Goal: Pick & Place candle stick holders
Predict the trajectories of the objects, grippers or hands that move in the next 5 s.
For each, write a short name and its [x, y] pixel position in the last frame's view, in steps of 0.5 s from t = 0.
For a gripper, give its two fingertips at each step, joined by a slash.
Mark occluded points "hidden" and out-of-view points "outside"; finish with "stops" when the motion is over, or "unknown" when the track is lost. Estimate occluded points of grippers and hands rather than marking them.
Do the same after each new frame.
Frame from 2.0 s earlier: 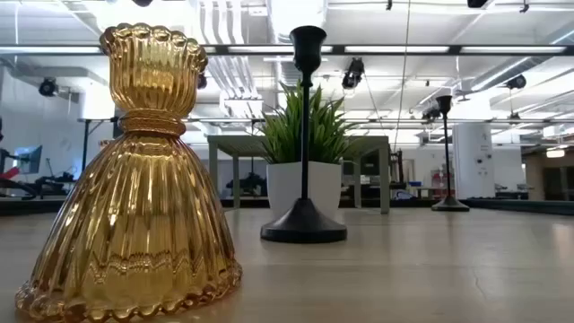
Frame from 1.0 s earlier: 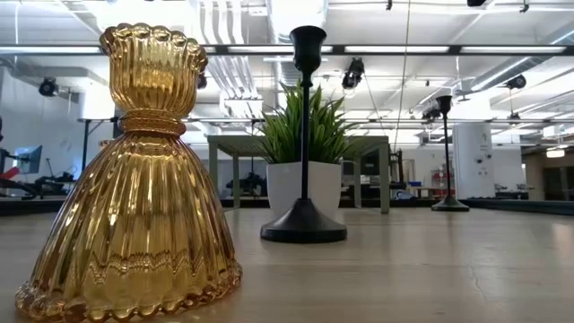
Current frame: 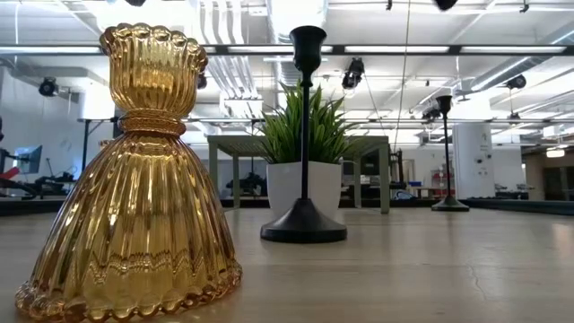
black metal candlestick holder: [448, 153] [448, 153] [448, 153] [448, 153] [448, 153] [448, 153] [448, 153] [448, 153] [448, 153] [428, 120] [411, 61]
robot's right gripper: outside [458, 42]/[458, 44] [460, 79]/[461, 80] [461, 117]/[463, 117] [458, 125]/[468, 124] [455, 125]/[472, 123] [451, 132]/[468, 130] [439, 136]/[454, 135] [436, 140]/[440, 140] [413, 104]/[413, 104] [398, 43]/[398, 43]

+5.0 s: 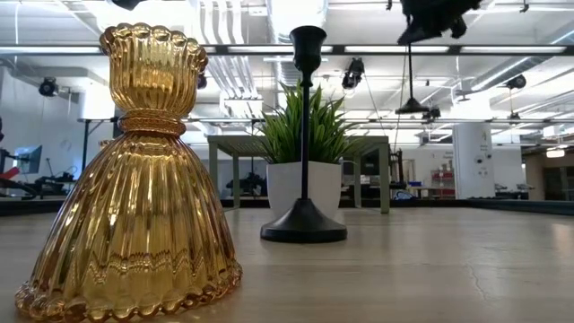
black metal candlestick holder: [411, 61] [377, 50] [354, 68] [347, 81] [345, 92] stops
robot's left gripper: outside outside outside outside outside outside outside outside outside outside [169, 24]/[170, 24]
robot's right gripper: [398, 43]/[398, 43] [364, 34]/[364, 34] [341, 56]/[341, 57] [338, 70]/[338, 70] [332, 84]/[332, 84] [335, 88]/[335, 88] [334, 86]/[334, 86] [333, 85]/[335, 88] [338, 78]/[342, 84] [370, 68]/[373, 75] [392, 60]/[395, 68]

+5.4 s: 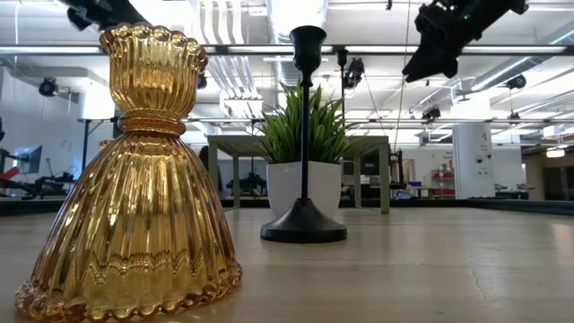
black metal candlestick holder: hidden hidden hidden hidden hidden hidden hidden [197, 66] [220, 74] [248, 84] [255, 91]
robot's left gripper: [158, 44]/[163, 42] [148, 82]/[159, 84] [141, 106]/[156, 110] [145, 122]/[162, 122] [158, 132]/[172, 131] [168, 139]/[181, 139] [185, 124]/[185, 124] [206, 56]/[206, 56] [244, 35]/[244, 35] [267, 62]/[267, 62] [263, 76]/[263, 76]

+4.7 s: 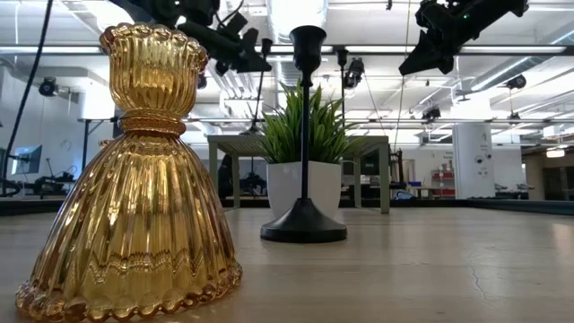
robot's left gripper: [271, 71]/[271, 71] [260, 78]/[260, 78] [259, 80]/[259, 80] [259, 82]/[260, 81] [258, 82]/[260, 81] [251, 82]/[257, 78] [223, 67]/[229, 59] [192, 55]/[192, 41] [155, 73]/[145, 56] [87, 153]/[77, 140] [101, 189]/[88, 175]

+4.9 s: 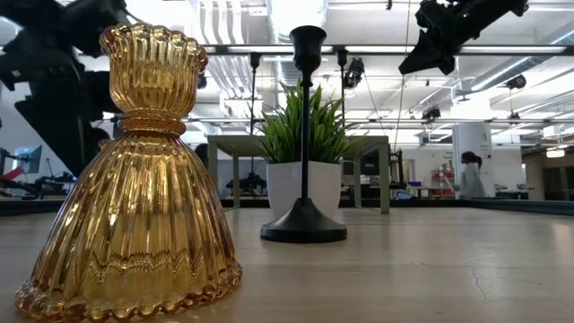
amber glass candlestick holder: [120, 183] hidden hidden hidden hidden [208, 92] [259, 68] [284, 78] [296, 98] hidden hidden
robot's left gripper: [90, 187]/[77, 172] [137, 180]/[124, 166] [150, 179]/[137, 164] [157, 178]/[143, 166] [175, 174]/[167, 168] [214, 102]/[209, 93] [273, 55]/[275, 49] [299, 86]/[304, 83] [296, 106]/[304, 104] [297, 109]/[305, 107] [294, 112]/[302, 111]

